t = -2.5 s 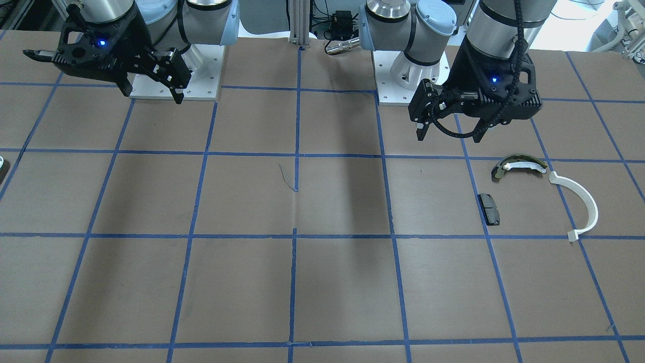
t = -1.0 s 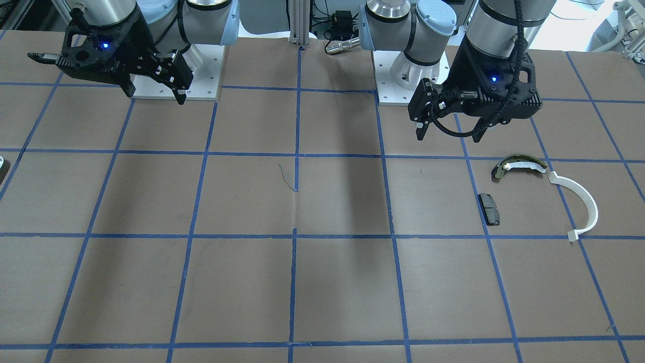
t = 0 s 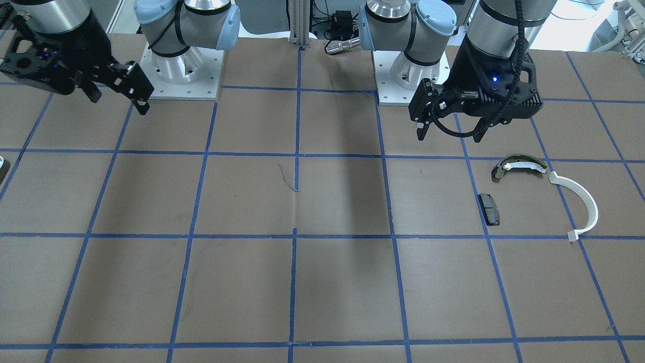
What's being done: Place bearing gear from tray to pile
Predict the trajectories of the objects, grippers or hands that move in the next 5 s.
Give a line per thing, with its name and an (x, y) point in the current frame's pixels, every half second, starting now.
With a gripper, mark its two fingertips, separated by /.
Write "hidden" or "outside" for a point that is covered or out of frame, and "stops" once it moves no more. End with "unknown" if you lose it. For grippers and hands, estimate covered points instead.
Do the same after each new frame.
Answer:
robot's right gripper: (119, 114)/(77, 101) (51, 113)/(8, 102) outside outside outside outside outside outside outside outside outside

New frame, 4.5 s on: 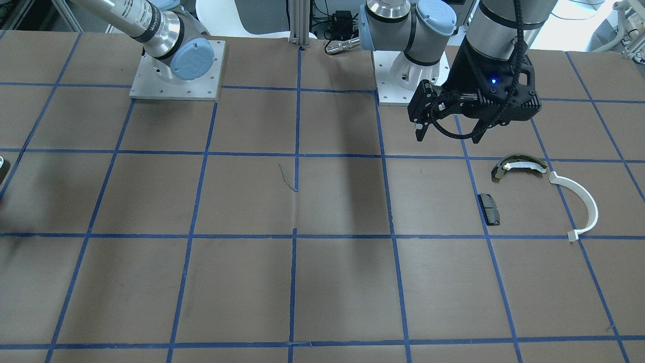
robot's left gripper: (471, 140)/(420, 138) (471, 140)/(420, 138) (471, 140)/(420, 138) (471, 140)/(420, 138) (471, 140)/(420, 138) (473, 142)/(422, 140) (475, 138)/(424, 136) (475, 144)/(423, 141) (475, 144)/(423, 142) (460, 153)/(410, 151) (399, 178)/(356, 175)
robot's right gripper: outside outside outside outside (50, 221)/(43, 224) (159, 225)/(152, 226) (244, 216)/(238, 217) (293, 215)/(288, 216) (317, 210)/(306, 212) (316, 217)/(280, 222) (210, 226)/(170, 221)

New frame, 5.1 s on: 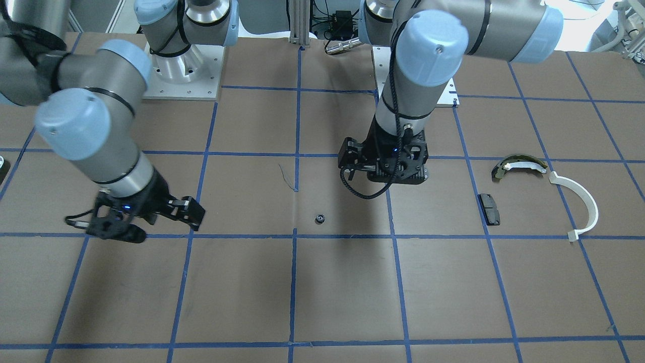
robot's left gripper: (392, 181)/(349, 178) (358, 206)/(319, 205) (338, 217)/(303, 215) (337, 217)/(303, 216) (335, 220)/(308, 218) (326, 221)/(317, 220) (344, 225)/(334, 225) (430, 218)/(420, 218) (507, 218)/(497, 217) (525, 219)/(516, 217) (525, 218)/(507, 215)
robot's right gripper: (190, 225)/(151, 219) (72, 213)/(34, 203) outside outside outside outside outside outside outside outside outside

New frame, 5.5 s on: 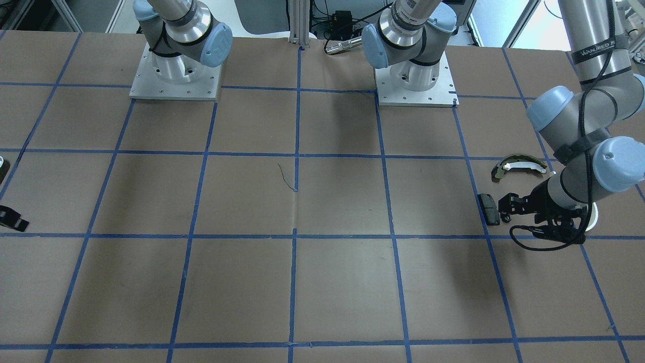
robot's left gripper: (533, 219)/(502, 214) (513, 204)/(477, 202) (454, 172)/(414, 172) (442, 151)/(399, 149) (442, 151)/(396, 150) (418, 155)/(375, 157) (363, 180)/(326, 182) (335, 194)/(303, 196) (325, 200)/(301, 202) (317, 203)/(308, 204) (355, 207)/(345, 207)
robot's right gripper: (25, 225)/(16, 223) (156, 233)/(147, 229) (272, 227)/(263, 224) (309, 207)/(300, 205) (318, 199)/(301, 195) (299, 212)/(264, 204) (203, 196)/(165, 187) (152, 154)/(108, 142) (153, 140)/(107, 129) (156, 137)/(108, 128) (158, 136)/(108, 131)

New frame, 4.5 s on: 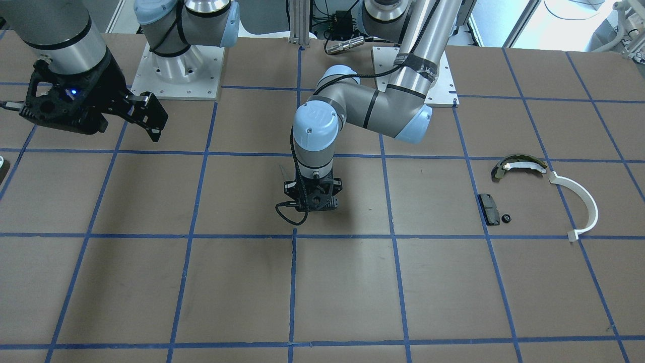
robot's left gripper: (317, 204)/(308, 204) (358, 207)/(349, 207) (434, 210)/(424, 209) (501, 213)/(492, 212) (526, 219)/(516, 218) (531, 218)/(521, 217) (553, 216)/(515, 212) (525, 197)/(482, 196) (467, 159)/(417, 157) (453, 136)/(402, 134) (454, 135)/(403, 132)
robot's right gripper: (156, 137)/(108, 128) (158, 136)/(108, 131) (158, 134)/(108, 130) (160, 133)/(110, 130) (161, 134)/(111, 130) (161, 135)/(111, 132) (160, 134)/(110, 130) (160, 134)/(110, 130) (159, 132)/(109, 128) (161, 129)/(111, 126) (169, 127)/(120, 125)

